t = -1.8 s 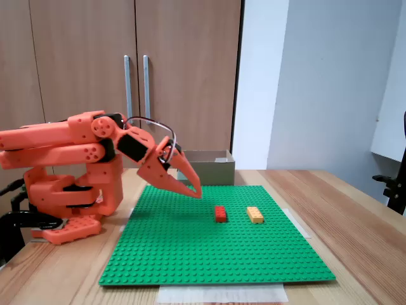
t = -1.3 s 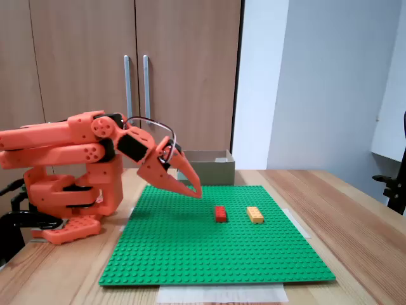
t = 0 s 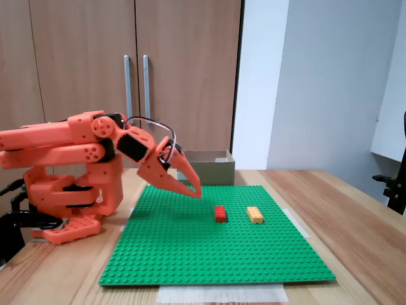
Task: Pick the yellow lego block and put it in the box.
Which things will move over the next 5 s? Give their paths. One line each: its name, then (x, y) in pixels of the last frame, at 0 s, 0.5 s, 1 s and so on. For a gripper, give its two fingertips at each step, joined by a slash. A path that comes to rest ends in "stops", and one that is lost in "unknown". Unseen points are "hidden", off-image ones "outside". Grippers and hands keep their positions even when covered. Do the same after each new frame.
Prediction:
gripper: (196, 208)/(196, 208) (196, 208)/(196, 208) (196, 208)/(196, 208) (196, 208)/(196, 208) (196, 208)/(196, 208) (196, 208)/(196, 208) (196, 208)/(196, 208) (196, 209)/(196, 209) (190, 205)/(190, 205) (190, 191)/(190, 191) (206, 171)/(206, 171)

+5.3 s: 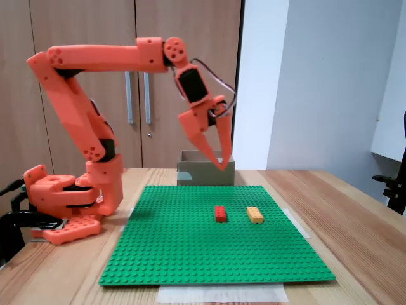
gripper: (223, 171)/(223, 171) (244, 181)/(251, 179) (254, 186)/(265, 183) (258, 197)/(272, 193) (258, 195)/(272, 190) (253, 203)/(268, 199) (248, 206)/(272, 201) (244, 210)/(269, 208) (243, 212)/(268, 210) (244, 212)/(269, 210) (247, 213)/(272, 210)

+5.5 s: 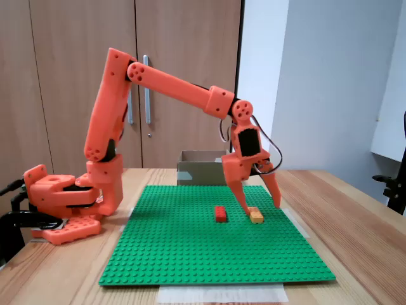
yellow lego block: (255, 215) (255, 215) (255, 215) (257, 202) (260, 185) (247, 149) (221, 130) (212, 125) (210, 124) (209, 124) (212, 127)
gripper: (250, 215)/(274, 211) (250, 215)/(269, 212) (249, 217)/(261, 215) (250, 217)/(258, 216) (257, 197)/(265, 194) (244, 155)/(251, 150) (217, 134)/(223, 129) (206, 128)/(212, 124) (208, 129)/(213, 126) (204, 130)/(208, 126) (208, 131)/(212, 129)

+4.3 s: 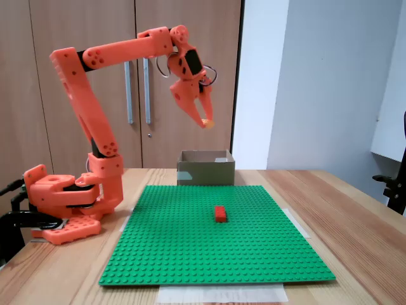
yellow lego block: (207, 123) (211, 126) (212, 132) (213, 138) (214, 143) (216, 149) (217, 153) (216, 156) (214, 159) hidden hidden
gripper: (205, 127)/(209, 124) (206, 130)/(210, 127) (207, 135)/(211, 132) (209, 140)/(212, 137) (210, 148)/(213, 145) (212, 151)/(216, 148) (214, 156)/(218, 153) (213, 158)/(217, 156) (211, 163)/(214, 161) (205, 162)/(209, 160) (203, 160)/(207, 158)

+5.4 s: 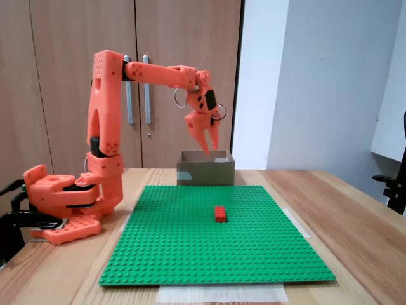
gripper: (208, 155)/(214, 151) (232, 132)/(236, 128) (240, 116)/(242, 114) (238, 116)/(238, 116) (235, 126)/(235, 126) (224, 142)/(225, 142) (215, 170)/(215, 170) (205, 194)/(205, 194) (200, 204)/(200, 204) (196, 208)/(196, 208) (196, 208)/(196, 208)

